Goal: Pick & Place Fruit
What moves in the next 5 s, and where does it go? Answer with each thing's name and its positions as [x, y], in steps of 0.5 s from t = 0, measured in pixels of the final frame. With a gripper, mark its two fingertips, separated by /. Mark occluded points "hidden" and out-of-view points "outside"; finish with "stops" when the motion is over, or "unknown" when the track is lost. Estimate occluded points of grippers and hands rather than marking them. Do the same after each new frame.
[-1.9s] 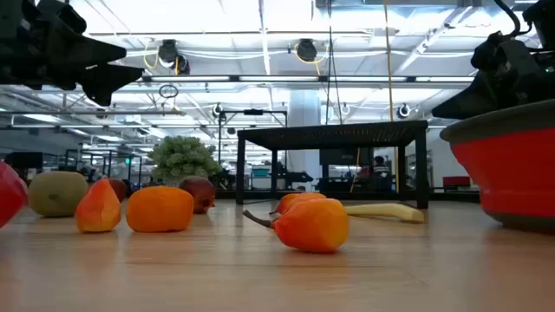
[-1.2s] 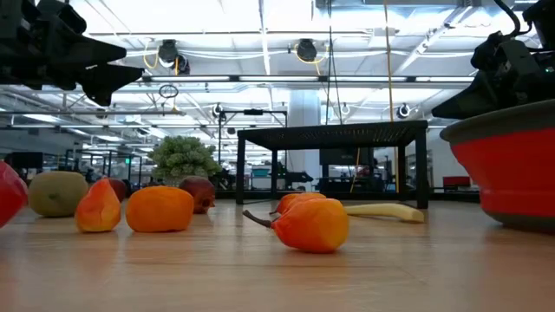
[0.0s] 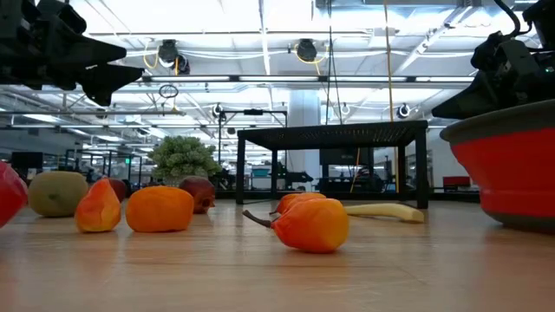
robot's right gripper: [433, 114]/[432, 114] [432, 114]/[432, 114] [432, 113]/[432, 113] [432, 113]/[432, 113] [426, 80]/[426, 81] [432, 39]/[432, 39] [476, 33]/[476, 33] [552, 57]/[552, 57] outside outside outside

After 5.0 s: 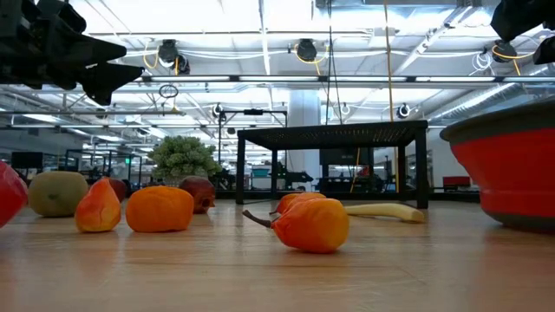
red and grey colander: [542, 166] [542, 166] [542, 166] [545, 157] [552, 140] [530, 45] [455, 7] [317, 42] [271, 38] [275, 39] [275, 33]
robot's left gripper: [142, 70]/[125, 51] [142, 69]/[125, 52] [143, 69]/[125, 52] [143, 69]/[125, 52] [143, 64]/[125, 45] [140, 35]/[121, 7] [144, 42]/[133, 20] [141, 29]/[129, 5] [141, 30]/[131, 7] [174, 3]/outside [219, 5]/outside
robot's right gripper: outside outside outside outside outside outside [450, 18]/[450, 18] [347, 45]/[348, 45] [311, 37]/[311, 37] [313, 29]/[313, 29] [312, 19]/[312, 19]

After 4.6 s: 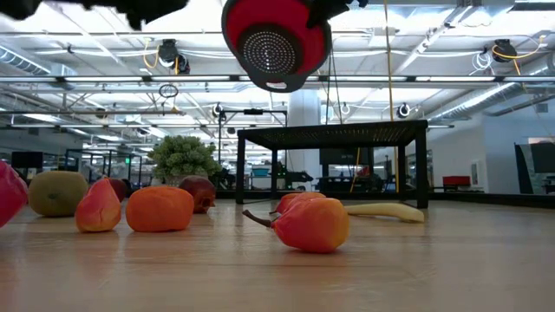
red and grey colander: [276, 39] [275, 32] [274, 25] [270, 27] [267, 34] [267, 32] [262, 37] [258, 37] [255, 42] [255, 51] [267, 65]
robot's left gripper: [188, 1]/outside [216, 11]/[231, 8] [223, 20]/[238, 17] [224, 16]/[240, 13] [225, 17]/[240, 15] [224, 20]/[239, 19] [214, 31]/[231, 30] [222, 32]/[224, 31] [221, 35]/[221, 35] [217, 47]/[217, 47] [224, 57]/[224, 57]
robot's right gripper: [311, 27]/[311, 27] [315, 18]/[315, 18] [318, 14]/[318, 14] [307, 13]/[308, 13] [307, 15]/[307, 15] [306, 17]/[307, 17] [303, 20]/[304, 20] [298, 21]/[299, 21] [292, 26]/[297, 25] [302, 18]/[314, 16] [313, 3]/[325, 3]

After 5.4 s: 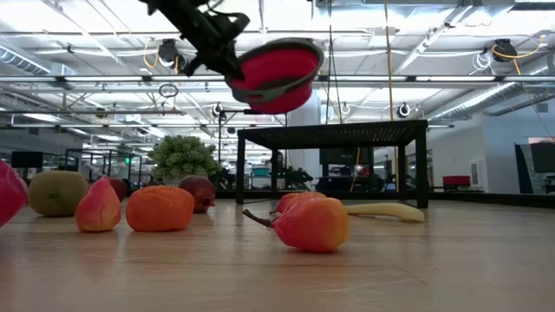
red and grey colander: [276, 76] [277, 82] [278, 87] [279, 85] [280, 76] [286, 66] [294, 64] [300, 69] [304, 63] [306, 77] [306, 90]
robot's left gripper: [244, 79]/[244, 79] [259, 100]/[259, 100] [251, 93]/[251, 93] [252, 90]/[252, 90] [251, 78]/[251, 78] [255, 75]/[255, 75] [261, 77]/[261, 77] [267, 82]/[267, 82] [266, 68]/[266, 68] [271, 85]/[271, 85] [271, 95]/[271, 95]
robot's right gripper: outside [344, 5]/[354, 4] [351, 11]/[360, 9] [365, 20]/[373, 16] [386, 20]/[391, 16] [411, 33]/[412, 32] [428, 21]/[428, 21] [443, 28]/[443, 28] [443, 36]/[443, 36] stops

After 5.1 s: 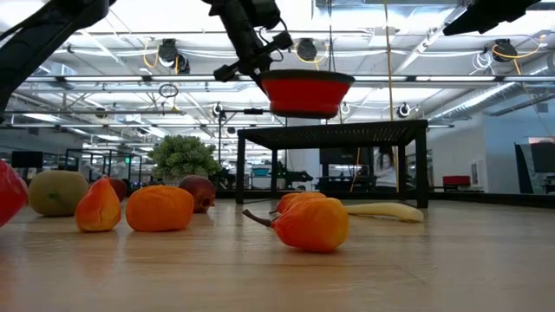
robot's left gripper: [270, 95]/[270, 95] [274, 101]/[274, 101] [272, 103]/[273, 102] [271, 104]/[274, 102] [265, 107]/[279, 100] [254, 107]/[272, 98] [228, 80]/[242, 73] [234, 32]/[240, 25] outside outside [116, 36]/[106, 17]

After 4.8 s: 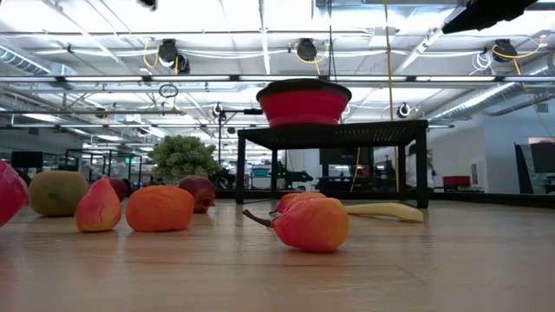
large red pear: [5, 193] [5, 193] [5, 193] [5, 193] [5, 193] [5, 193] [5, 193] [3, 193] [2, 192] [7, 183] [32, 135]
robot's left gripper: [143, 13]/[140, 1] [93, 65]/[71, 39] [89, 83]/[52, 54] [103, 83]/[56, 48] [80, 68]/outside [75, 66]/outside [24, 123]/outside outside outside outside outside

